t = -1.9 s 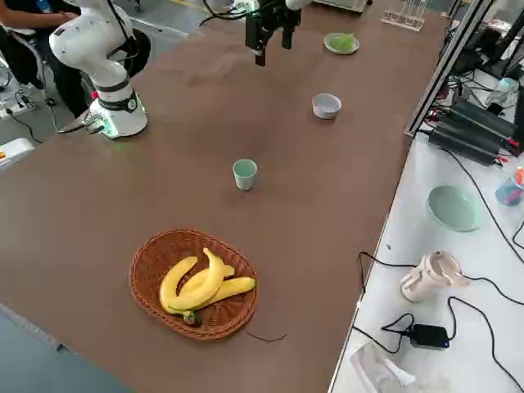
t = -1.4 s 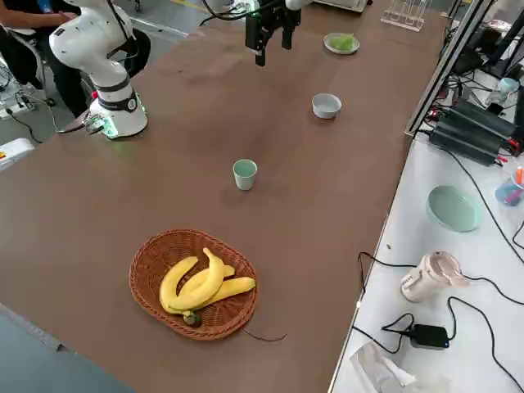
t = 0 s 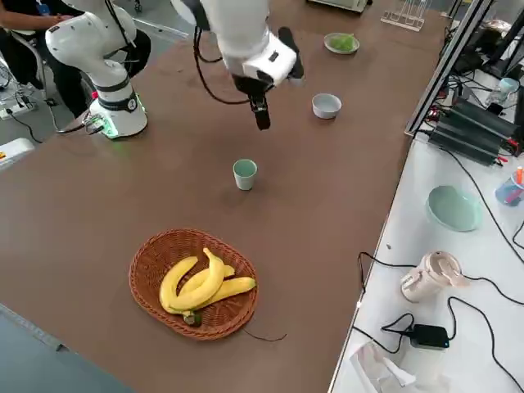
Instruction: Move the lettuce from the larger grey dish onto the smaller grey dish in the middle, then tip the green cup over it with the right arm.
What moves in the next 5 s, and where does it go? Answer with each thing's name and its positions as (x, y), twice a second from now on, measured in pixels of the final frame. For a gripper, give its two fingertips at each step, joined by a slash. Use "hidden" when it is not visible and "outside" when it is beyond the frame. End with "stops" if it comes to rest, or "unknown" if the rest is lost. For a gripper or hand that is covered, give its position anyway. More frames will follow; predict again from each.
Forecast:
green lettuce leaf: (342, 42) (342, 42) (342, 42) (342, 42) (342, 42) (343, 40) (350, 32) (356, 24) (359, 21) (346, 35) (333, 49)
robot's left gripper: outside (370, 12)/(364, 3) (359, 28)/(352, 18) (357, 33)/(351, 24) (353, 42)/(346, 33) (350, 44)/(346, 38) (346, 39)/(345, 38) (356, 21)/(356, 20) (365, 10)/(365, 10) (352, 24)/(351, 24) (340, 38)/(339, 37)
robot's right gripper: (264, 127)/(256, 97) (267, 159)/(248, 133) (264, 178)/(241, 158) (259, 188)/(234, 174) (258, 198)/(234, 185) (262, 204)/(240, 190) (265, 200)/(243, 188) (267, 200)/(245, 187) (265, 194)/(243, 182) (259, 190)/(236, 180) (258, 183)/(235, 173)

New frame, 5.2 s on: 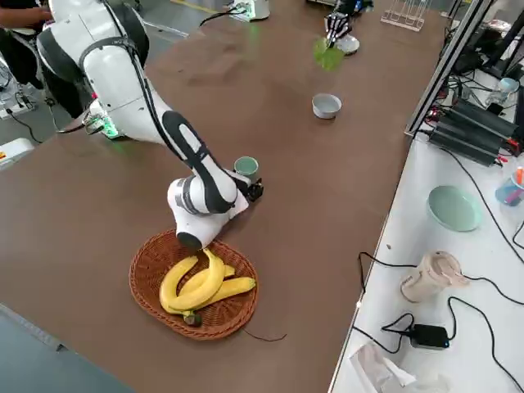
green lettuce leaf: (328, 55) (328, 68) (328, 82) (327, 96) stops
green cup: (246, 171) (259, 165) (272, 158) (284, 151) (296, 149) (303, 145) hidden hidden hidden hidden (318, 101)
robot's left gripper: (332, 45)/(332, 45) (342, 65)/(341, 65) (336, 80)/(335, 80) (329, 87)/(328, 86) (336, 88)/(333, 87) (336, 90)/(328, 89) (350, 69)/(333, 65) (375, 40)/(357, 34) (389, 5)/outside outside outside
robot's right gripper: (260, 180)/(237, 171) (260, 175)/(243, 169) (278, 164)/(262, 156) (292, 158)/(276, 149) (302, 157)/(286, 148) (308, 152)/(293, 143) (315, 146)/(300, 136) (325, 130)/(311, 120) (327, 117)/(315, 106) (325, 113)/(315, 100) (324, 110)/(315, 96)

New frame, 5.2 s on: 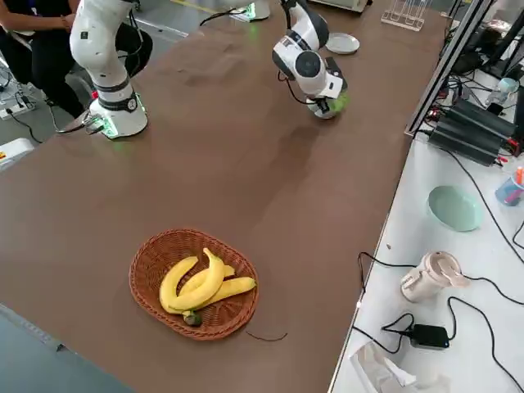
green cup: (318, 101) (317, 97) (316, 94) (316, 92) (315, 91) (314, 90) (314, 90) (314, 89) (314, 88) stops
robot's right gripper: (324, 108)/(316, 94) (321, 106)/(317, 91) (321, 103)/(318, 87) (318, 100)/(316, 84) (315, 101)/(315, 85) (315, 98)/(316, 82) (315, 100)/(316, 84) (314, 99)/(316, 83) (313, 99)/(316, 83) (311, 96)/(316, 80) (310, 92)/(317, 77)

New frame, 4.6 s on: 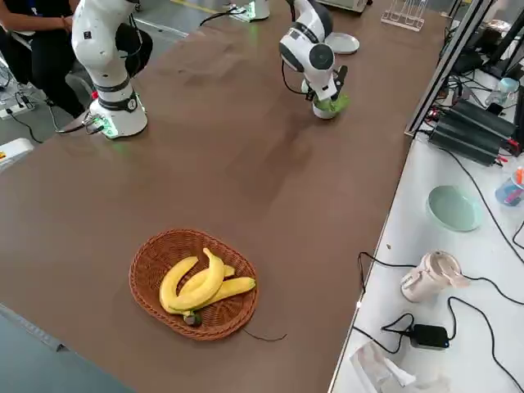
green cup: (314, 87) (314, 85) (314, 83) (315, 82) (316, 86) (316, 89) (310, 108) (302, 129) (294, 151) (280, 158) (264, 162)
robot's right gripper: (312, 95)/(317, 80) (310, 91)/(318, 77) (309, 89)/(319, 76) (309, 88)/(321, 75) (310, 88)/(321, 76) (316, 96)/(317, 80) (321, 115)/(312, 101) (312, 145)/(297, 134) (302, 161)/(286, 150) (296, 161)/(279, 154) (276, 167)/(258, 160)

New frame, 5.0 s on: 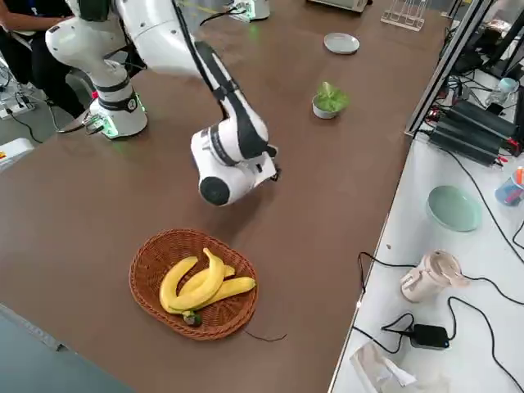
green cup: (264, 162) (258, 170) (255, 174) (254, 175) (252, 177) hidden hidden (252, 177) stops
robot's right gripper: (276, 167)/(258, 160) (266, 178)/(250, 171) (264, 180)/(247, 172) (265, 185)/(242, 174) (262, 191)/(240, 179) (274, 197)/(249, 183) (305, 188)/(286, 165) (320, 157)/(320, 129) (314, 123)/(329, 97) (311, 98)/(328, 76) (295, 75)/(314, 56)

